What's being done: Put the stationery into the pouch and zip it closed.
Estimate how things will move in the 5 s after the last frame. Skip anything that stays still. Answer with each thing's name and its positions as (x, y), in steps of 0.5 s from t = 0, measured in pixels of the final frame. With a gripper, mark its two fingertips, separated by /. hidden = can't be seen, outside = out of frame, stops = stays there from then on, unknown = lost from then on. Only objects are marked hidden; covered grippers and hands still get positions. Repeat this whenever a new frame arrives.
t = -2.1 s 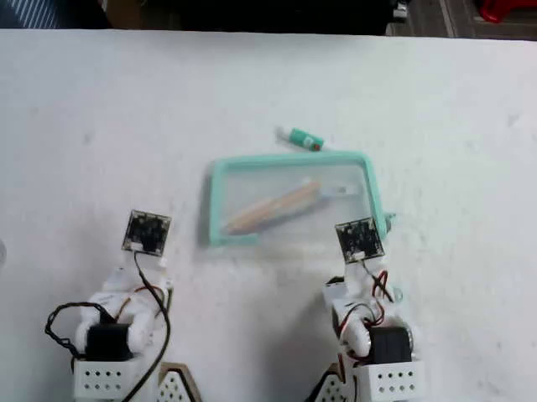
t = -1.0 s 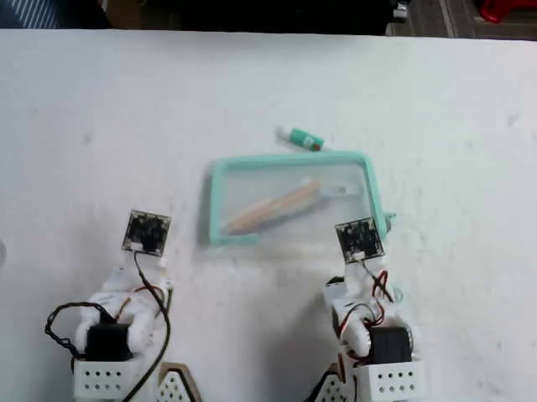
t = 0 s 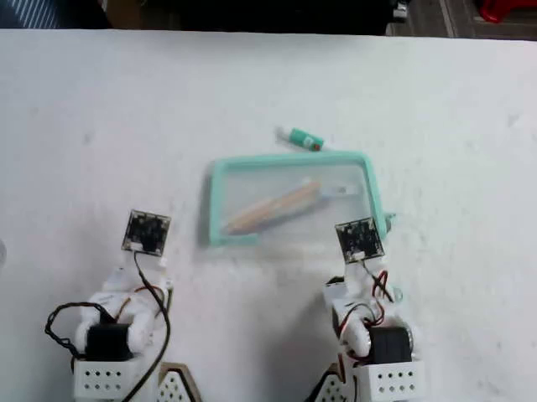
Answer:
translucent pouch with teal zipper: (295, 205) (295, 205) (295, 205) (295, 205) (295, 205) (295, 205) (295, 205) (295, 205) (294, 204) (284, 201) (268, 201)
left gripper: (148, 251)/(154, 252) (142, 240)/(148, 241) (133, 219)/(139, 220) (124, 197)/(129, 198) (133, 199)/(138, 200) (139, 209)/(145, 210) (144, 213)/(150, 214) (159, 219)/(165, 221) (157, 216)/(162, 218) (155, 213)/(161, 214) (156, 212)/(163, 213)
right gripper: (349, 270)/(357, 268) (353, 263)/(361, 261) (374, 260)/(381, 260) (404, 264)/(410, 265) (391, 253)/(398, 253) (393, 236)/(401, 235) (398, 214)/(405, 213) (399, 194)/(418, 193) (410, 198)/(436, 199) (381, 213)/(396, 212) (356, 222)/(368, 220)

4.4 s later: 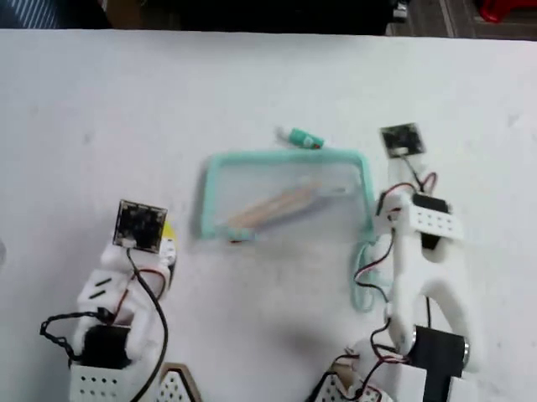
translucent pouch with teal zipper: (288, 201) (271, 201) (254, 200) (240, 200) (239, 200) (239, 195) (241, 187) (243, 178) (241, 186) (239, 198) (232, 208)
left gripper: (155, 213)/(161, 214) (156, 212)/(162, 213) (157, 211)/(164, 213) (158, 210)/(164, 212) (158, 210)/(164, 212) (165, 214)/(174, 220) (176, 221)/(191, 234) (187, 228)/(207, 248) (192, 220)/(222, 246) (194, 209)/(236, 241) (185, 196)/(236, 227)
right gripper: (386, 211)/(401, 210) (361, 220)/(374, 218) (337, 230)/(346, 226) (316, 238)/(323, 233) (310, 241)/(317, 237) (312, 234)/(319, 229) (319, 220)/(326, 215) (326, 206)/(333, 201) (306, 195)/(313, 190) (278, 185)/(286, 180) (249, 178)/(256, 173)

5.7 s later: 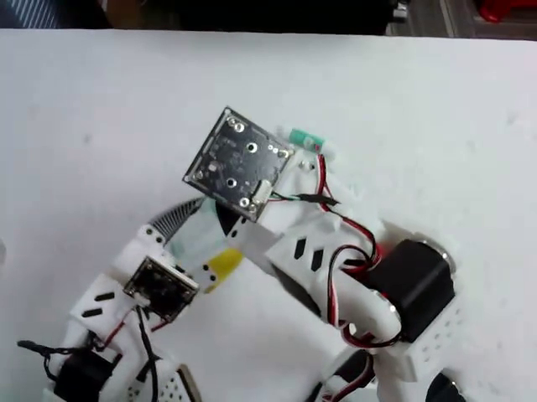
translucent pouch with teal zipper: (227, 219) (227, 218) (227, 214) (228, 210) (228, 206) (228, 203) (227, 201) (227, 201) (227, 201) (219, 199) (183, 188)
left gripper: (206, 197)/(244, 250) (206, 193)/(240, 239) (205, 208)/(233, 236) (204, 220)/(227, 234) (207, 216)/(228, 231) (209, 212)/(230, 228) (210, 211)/(231, 226) (211, 210)/(231, 225) (211, 210)/(232, 225) (204, 207)/(225, 220) (170, 189)/(188, 192)
right gripper: (215, 199)/(222, 193) (227, 216)/(235, 210) (220, 205)/(227, 200) (218, 193)/(225, 188) (236, 172)/(243, 167) (254, 152)/(261, 146) (270, 135)/(277, 130) (285, 125)/(292, 120) (288, 124)/(294, 119) (286, 130)/(300, 119) (278, 160)/(328, 118)

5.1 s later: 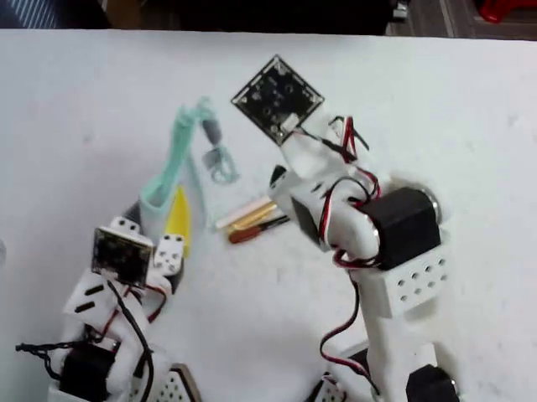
translucent pouch with teal zipper: (175, 186) (178, 191) (180, 198) (159, 198) (148, 198) (147, 198) (147, 198) (151, 198) (172, 198) (192, 198) (198, 199)
pale pink pen: (263, 200) (263, 200) (262, 200) (258, 197) (251, 188) (250, 182) (248, 176) (249, 167) (276, 144) (304, 121) (253, 126)
black marker with red cap: (279, 221) (279, 221) (279, 221) (279, 221) (279, 221) (279, 221) (280, 222) (281, 225) (283, 232) (285, 240) (285, 240)
yellow pen: (275, 205) (275, 205) (275, 205) (275, 206) (274, 210) (274, 210) (274, 211) (274, 213) (274, 220) (274, 227) (271, 224)
small blue and white eraser: hidden hidden (336, 192) (336, 192) (336, 192) (336, 192) (336, 192) (336, 195) (336, 199) (335, 203) hidden
left gripper: (163, 185)/(180, 186) (173, 185)/(189, 185) (180, 189)/(194, 189) (143, 186)/(156, 184) (128, 186)/(140, 183) (128, 186)/(140, 183) (128, 185)/(140, 183) (133, 185)/(145, 183) (158, 186)/(171, 185) (183, 186)/(197, 188) (195, 196)/(209, 199)
right gripper: (276, 166)/(334, 118) (300, 173)/(340, 138) (303, 181)/(325, 153) (269, 193)/(275, 163) (250, 198)/(251, 172) (244, 190)/(244, 171) (241, 181)/(240, 170) (246, 172)/(246, 163) (272, 149)/(278, 142) (299, 126)/(310, 121) (244, 132)/(261, 124)

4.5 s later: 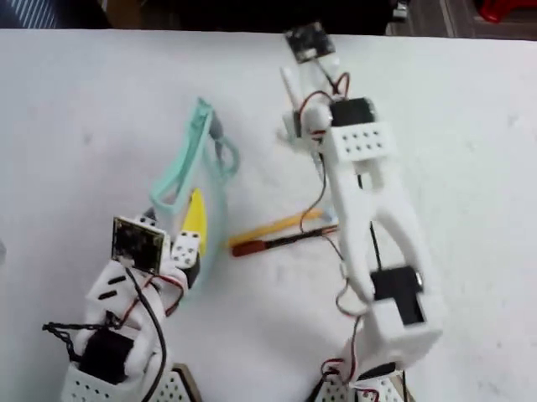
translucent pouch with teal zipper: (192, 198) (198, 199) (204, 201) (204, 201) (203, 201) (204, 201) (202, 201) (197, 199) (170, 199) (158, 199) (160, 199)
pale pink pen: (304, 121) (253, 126) (202, 131) (186, 132) (183, 119) (196, 149) (205, 209) (203, 206) (175, 208) (162, 208) (164, 208)
yellow pen: (274, 227) (271, 224) (267, 221) hidden hidden (263, 219) stops
left gripper: (183, 186)/(197, 188) (195, 196)/(209, 199) (207, 205)/(221, 211) (208, 206)/(221, 212) (209, 207)/(222, 212) (207, 206)/(221, 211) (206, 205)/(219, 211) (200, 199)/(212, 203) (169, 194)/(182, 195) (154, 192)/(166, 192) (160, 191)/(172, 192)
right gripper: (299, 126)/(310, 121) (244, 132)/(261, 124) (189, 139)/(211, 127) (168, 127)/(189, 116) (165, 113)/(185, 103) (176, 130)/(201, 115) (188, 135)/(235, 102) (246, 131)/(295, 106) (265, 170)/(314, 134) (274, 232)/(281, 198) (274, 239)/(276, 211)

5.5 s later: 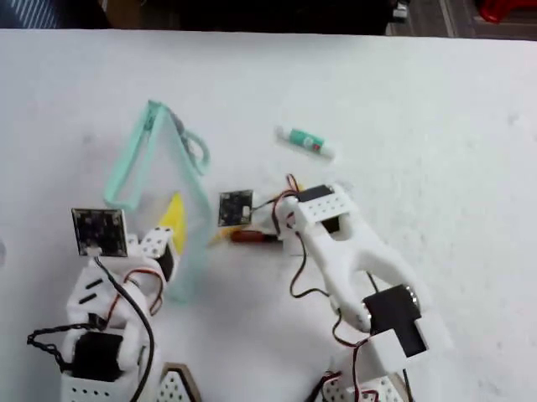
translucent pouch with teal zipper: (163, 199) (167, 199) (171, 199) (172, 199) (170, 199) (178, 199) (192, 200) (206, 201) (215, 205) (219, 206) (214, 204)
pale pink pen: (167, 208) (171, 208) (175, 208) (175, 209) (174, 209) (181, 209) (196, 208) (208, 208) hidden hidden hidden
black marker with red cap: (284, 239) (284, 238) (284, 238) (291, 229) (318, 198) (361, 163) (343, 134) (281, 114) (218, 130) (180, 139) (182, 140)
left gripper: (166, 191)/(178, 192) (179, 194)/(191, 196) (192, 196)/(204, 199) (195, 197)/(206, 200) (188, 196)/(199, 199) (196, 199)/(208, 204) (212, 205)/(224, 210) (222, 210)/(234, 217) (226, 217)/(237, 225) (227, 220)/(237, 229) (223, 216)/(234, 224)
right gripper: (273, 246)/(272, 225) (273, 244)/(273, 228) (273, 242)/(273, 230) (285, 233)/(288, 222) (313, 201)/(321, 193) (354, 167)/(366, 166) (331, 139)/(348, 137) (266, 120)/(287, 111) (205, 137)/(223, 126) (170, 147)/(185, 136) (175, 149)/(189, 138)

